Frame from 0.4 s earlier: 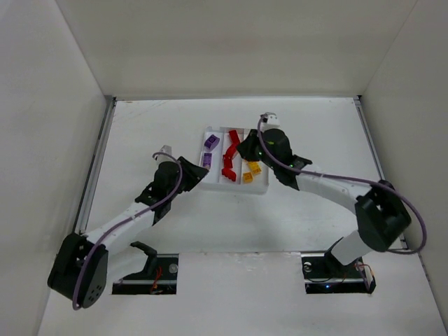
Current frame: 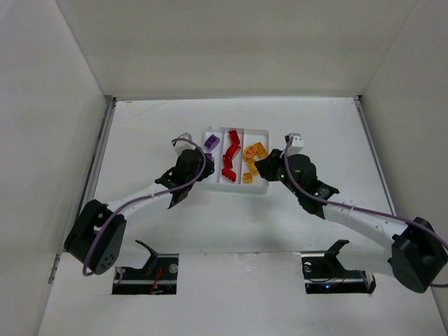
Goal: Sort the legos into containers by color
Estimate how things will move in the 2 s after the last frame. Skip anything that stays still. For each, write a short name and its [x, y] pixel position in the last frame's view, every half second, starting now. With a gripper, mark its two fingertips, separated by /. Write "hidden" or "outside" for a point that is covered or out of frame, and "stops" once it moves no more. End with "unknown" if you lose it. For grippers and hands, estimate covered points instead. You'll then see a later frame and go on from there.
robot's left gripper: [205, 166]/[212, 163] [207, 160]/[216, 159] [205, 157]/[217, 155] [164, 172]/[176, 164] [156, 191]/[167, 182]
robot's right gripper: [256, 162]/[259, 162] [257, 164]/[261, 164] [256, 163]/[264, 163] [282, 156]/[296, 161] [291, 153]/[308, 163]

